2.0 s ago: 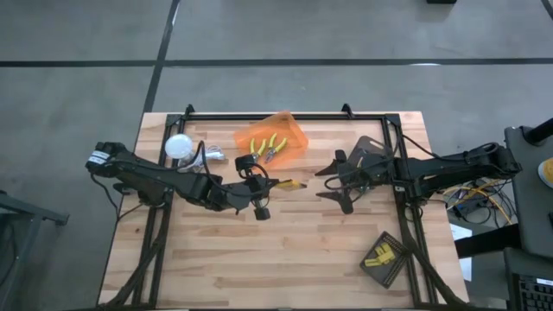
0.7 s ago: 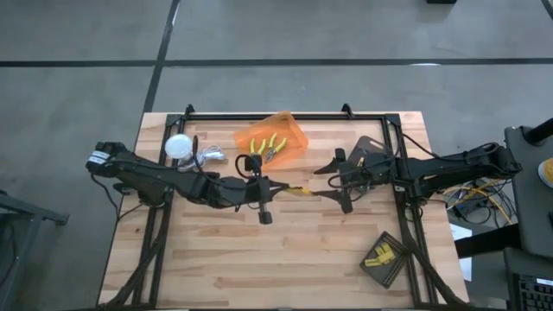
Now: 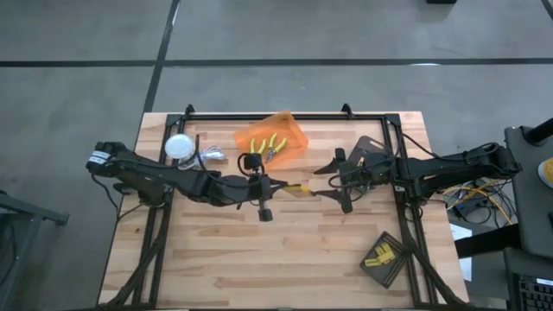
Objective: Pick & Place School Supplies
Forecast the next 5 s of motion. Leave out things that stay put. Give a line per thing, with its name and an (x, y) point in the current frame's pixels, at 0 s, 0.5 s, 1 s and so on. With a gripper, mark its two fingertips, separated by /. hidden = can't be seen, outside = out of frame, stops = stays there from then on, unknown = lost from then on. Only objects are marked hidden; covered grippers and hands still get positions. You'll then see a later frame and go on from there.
robot's right gripper: (315, 192)/(314, 175) (309, 195)/(307, 178) (297, 197)/(296, 180) (300, 193)/(299, 178) (303, 201)/(300, 191) stops

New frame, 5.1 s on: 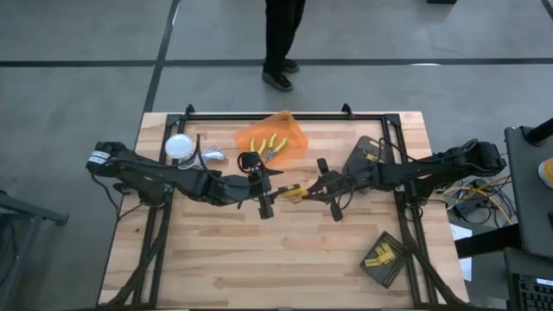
yellow and orange supply packet: (293, 193) (293, 193) (294, 190) (302, 178) (325, 164) (347, 151) (365, 144) (370, 151) (370, 158) (369, 161) (368, 164)
robot's left gripper: (282, 171)/(286, 186) (282, 170)/(287, 186) (264, 165)/(269, 180) (241, 168)/(247, 181) (240, 173)/(246, 186) stops
robot's right gripper: (302, 197)/(301, 195) (302, 197)/(301, 195) (302, 197)/(301, 195) (308, 183)/(308, 181) (332, 166)/(332, 165) (359, 154)/(360, 154) (364, 155)/(365, 154) (370, 157)/(371, 157) (367, 165)/(368, 165) (365, 169)/(369, 170) (363, 168)/(370, 170)

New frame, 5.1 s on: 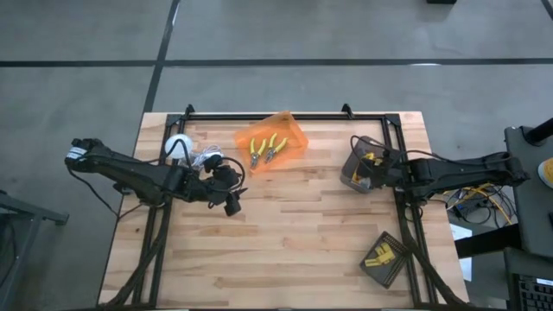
robot's left gripper: (241, 174)/(246, 187) (241, 174)/(247, 187) (242, 174)/(247, 187) (246, 173)/(251, 187) (253, 174)/(257, 188) (246, 184)/(250, 200) (237, 182)/(241, 197) (220, 183)/(222, 199) (214, 194)/(211, 210) (214, 185)/(212, 201) (211, 184)/(209, 200)
robot's right gripper: (362, 166)/(369, 168) (362, 158)/(369, 160) (342, 154)/(348, 152) (335, 166)/(335, 162) (334, 207)/(328, 195) (299, 201)/(297, 188) (278, 176)/(275, 165) (305, 173)/(302, 161) (324, 170)/(318, 161) (335, 165)/(330, 155) (344, 169)/(339, 159)

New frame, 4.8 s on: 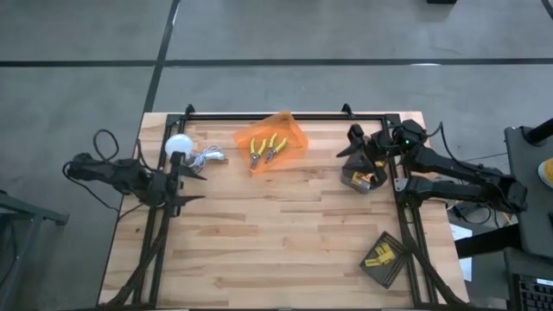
robot's left gripper: (211, 182)/(209, 198) (213, 187)/(212, 202) (215, 188)/(213, 203) (218, 191)/(216, 206) stops
robot's right gripper: (342, 166)/(337, 156) (348, 171)/(343, 161) (353, 176)/(349, 167) (347, 179)/(343, 170) (345, 181)/(341, 173) stops

